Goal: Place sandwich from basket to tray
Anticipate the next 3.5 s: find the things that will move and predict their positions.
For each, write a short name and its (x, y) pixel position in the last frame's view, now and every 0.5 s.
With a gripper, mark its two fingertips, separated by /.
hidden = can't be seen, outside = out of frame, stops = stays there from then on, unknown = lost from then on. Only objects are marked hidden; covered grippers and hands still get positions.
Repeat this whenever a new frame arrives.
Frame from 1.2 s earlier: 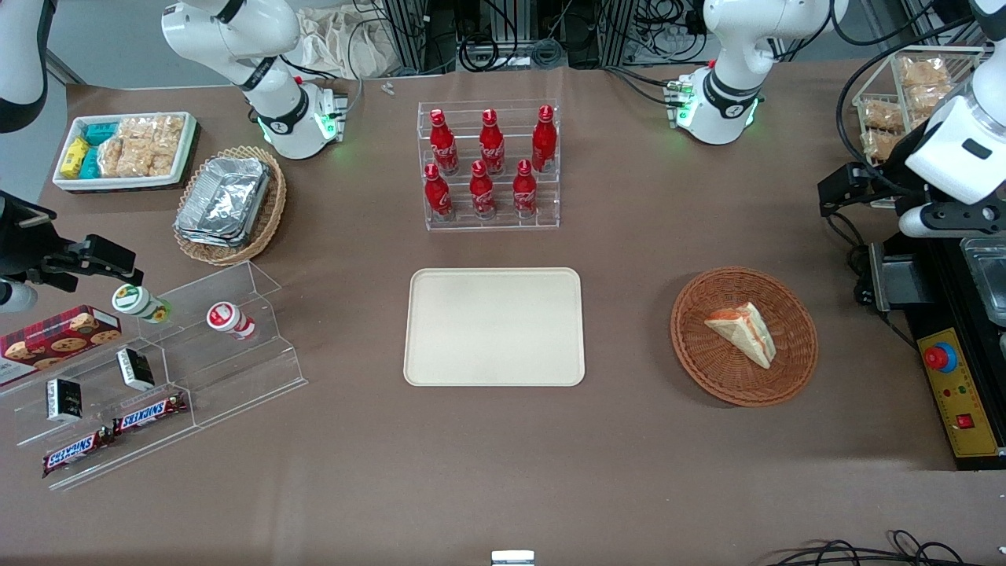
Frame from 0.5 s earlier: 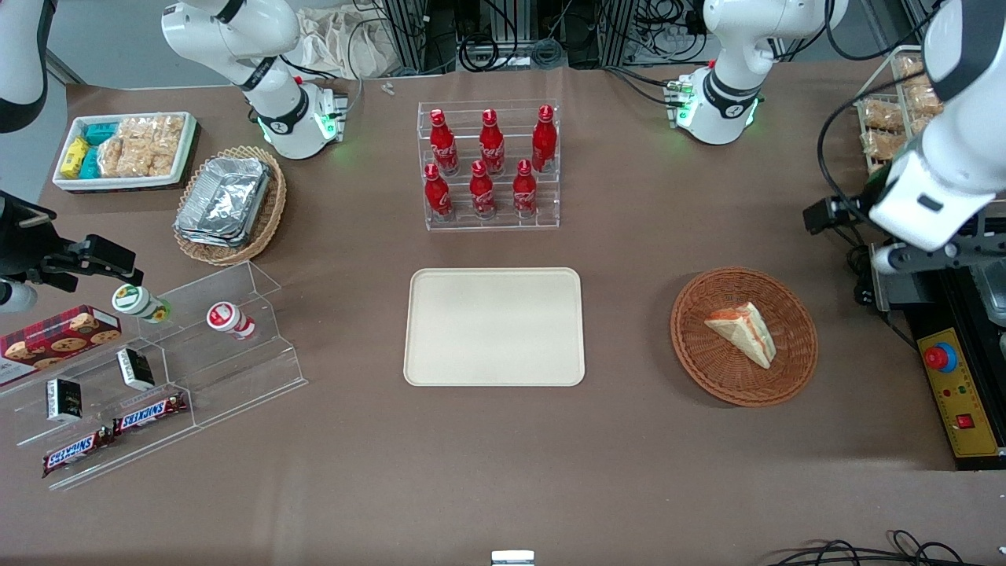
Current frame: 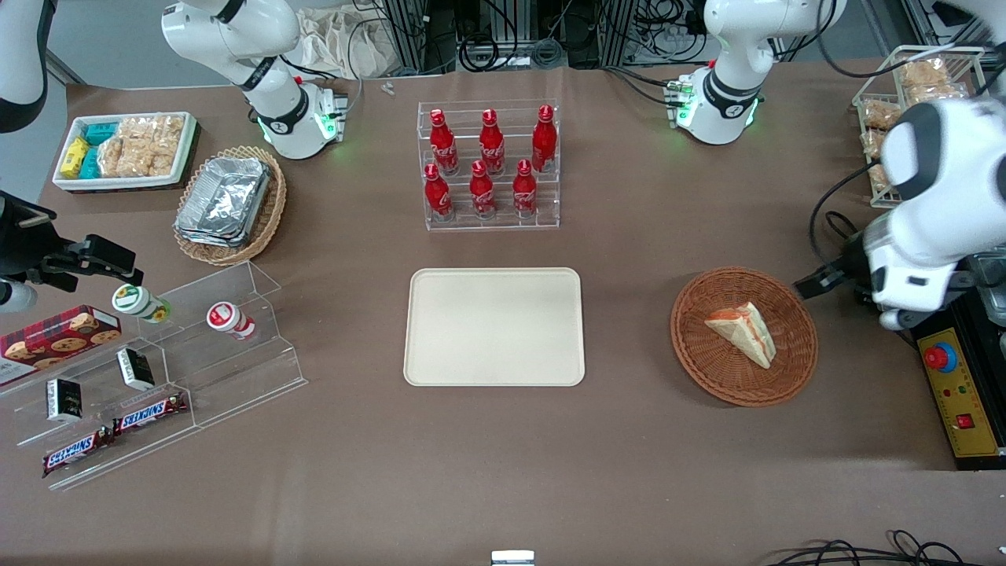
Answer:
triangular sandwich: (744, 332) (744, 332) (744, 332) (704, 323) (651, 312) (578, 318) (566, 327) (566, 327)
gripper: (801, 295)/(841, 268) (729, 328)/(750, 293) (734, 333)/(754, 299) (752, 333)/(761, 315) (670, 302)/(677, 297) (570, 300)/(578, 299) (555, 320)/(580, 318) (589, 305)/(640, 294)

